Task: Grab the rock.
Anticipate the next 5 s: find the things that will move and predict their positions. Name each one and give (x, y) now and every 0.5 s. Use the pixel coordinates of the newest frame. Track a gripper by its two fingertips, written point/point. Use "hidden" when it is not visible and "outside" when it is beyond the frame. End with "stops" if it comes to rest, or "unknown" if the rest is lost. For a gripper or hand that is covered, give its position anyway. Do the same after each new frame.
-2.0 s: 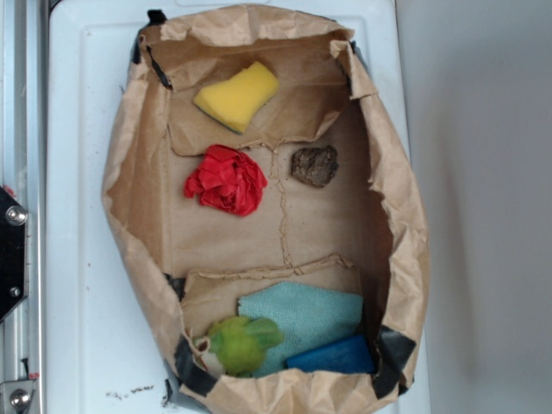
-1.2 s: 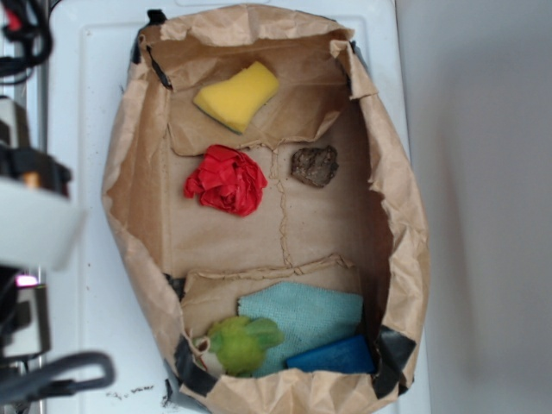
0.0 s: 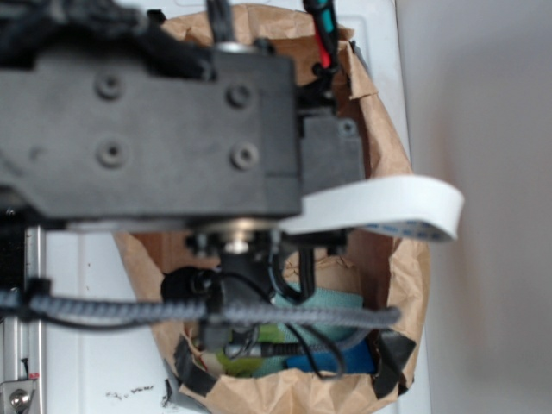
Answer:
robot's right gripper: (264, 172)/(261, 277) (272, 172)/(268, 277) (281, 167)/(277, 260) (311, 160)/(308, 244) (348, 145)/(350, 225) (361, 128)/(366, 208) (356, 126)/(360, 204) (338, 133)/(337, 209) (334, 136)/(331, 212) (333, 137)/(330, 213) (328, 152)/(325, 225)

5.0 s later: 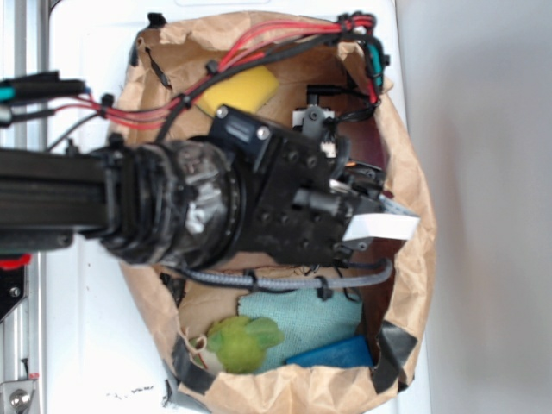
robot's right gripper: (328, 152)/(325, 225) (328, 169)/(325, 236) (328, 183)/(327, 225) (327, 182)/(326, 224) (297, 197)/(295, 229) (294, 178)/(293, 205) (309, 165)/(308, 203) (315, 136)/(315, 221) (309, 163)/(304, 247) (302, 191)/(295, 272) (325, 189)/(321, 267)

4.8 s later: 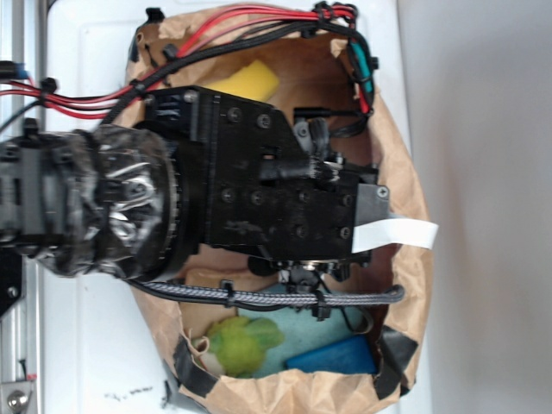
robot's right gripper: (316, 191)/(310, 271) (335, 182)/(332, 260) (338, 183)/(333, 258) (347, 174)/(341, 247) (357, 163)/(354, 236) (360, 153)/(359, 225) (341, 153)/(335, 225) (323, 145)/(315, 219) (319, 136)/(310, 210) (326, 134)/(319, 208) (320, 133)/(312, 204)

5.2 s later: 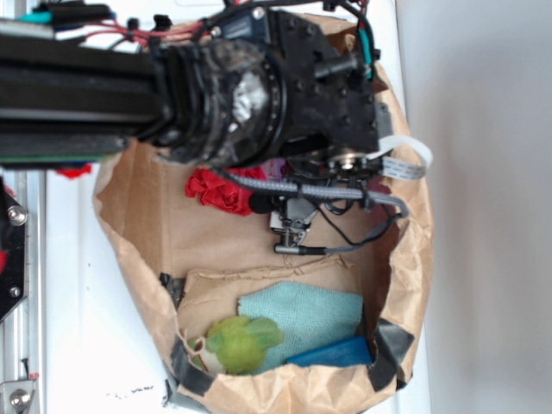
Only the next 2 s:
robot's right gripper: (310, 138)/(299, 208) (302, 155)/(293, 208) (301, 160)/(294, 203) (291, 167)/(282, 214) (278, 168)/(268, 221)

